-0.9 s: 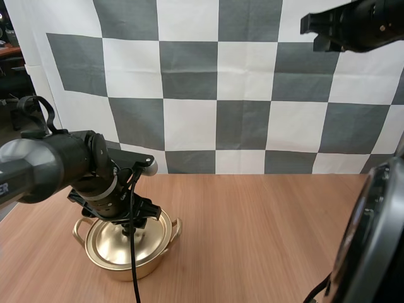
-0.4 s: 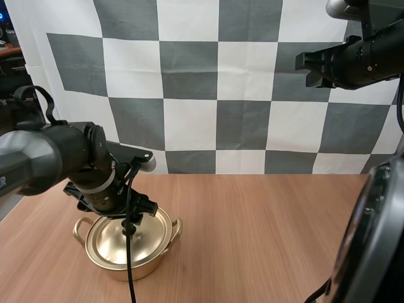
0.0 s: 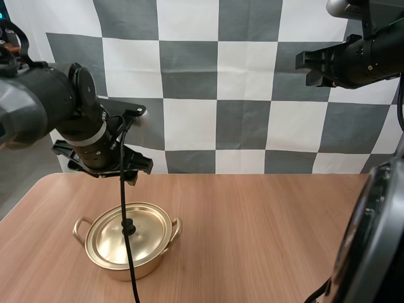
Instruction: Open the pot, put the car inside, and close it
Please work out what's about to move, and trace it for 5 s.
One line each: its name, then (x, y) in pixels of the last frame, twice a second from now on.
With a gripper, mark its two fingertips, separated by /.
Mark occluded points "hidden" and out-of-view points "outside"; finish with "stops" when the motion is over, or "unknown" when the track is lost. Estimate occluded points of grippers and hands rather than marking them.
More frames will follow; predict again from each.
robot's left gripper: (101, 174)/(135, 182) (113, 136)/(114, 136) (91, 106)/(91, 106) (82, 96)/(82, 96) (97, 146)/(97, 146) (120, 201)/(120, 201) (123, 215)/(123, 215) stops
robot's right gripper: (312, 81)/(321, 82) (311, 80)/(320, 81) (313, 75)/(321, 75) (312, 69)/(312, 69) (303, 87)/(303, 87) (288, 57)/(288, 57) (288, 46)/(288, 46) (306, 91)/(306, 91) (305, 141)/(305, 141) (302, 167)/(303, 167) (301, 198)/(301, 198)

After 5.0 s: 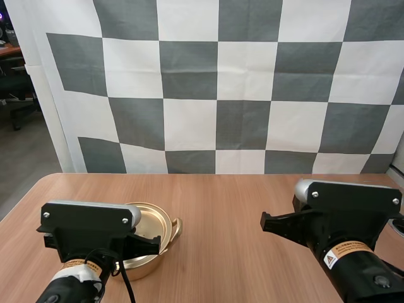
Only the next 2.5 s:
robot's right gripper: (301, 198)/(301, 198) (297, 214)/(298, 214) (300, 211)/(300, 211) (298, 213)/(298, 213) (296, 215)/(296, 215) (296, 215)/(296, 215)

